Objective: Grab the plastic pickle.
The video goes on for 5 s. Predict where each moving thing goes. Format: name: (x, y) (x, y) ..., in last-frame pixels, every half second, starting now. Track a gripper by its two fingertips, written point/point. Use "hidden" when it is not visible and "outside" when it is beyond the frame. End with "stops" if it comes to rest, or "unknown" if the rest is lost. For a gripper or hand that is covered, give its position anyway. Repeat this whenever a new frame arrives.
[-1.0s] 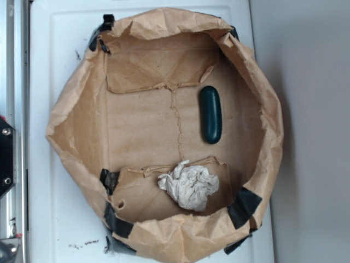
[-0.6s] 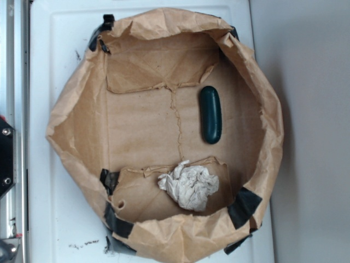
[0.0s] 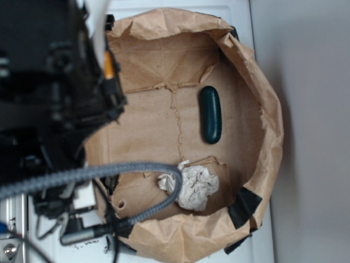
black robot gripper: (77, 123)/(85, 181) (90, 114)/(102, 169) (155, 71)/(174, 108) (188, 71)/(213, 101) (206, 73)/(233, 100) (201, 80)/(224, 107) (199, 90)/(222, 117) (198, 101)/(221, 128) (201, 107)/(225, 130) (203, 114)/(224, 127) (207, 115)/(225, 129)

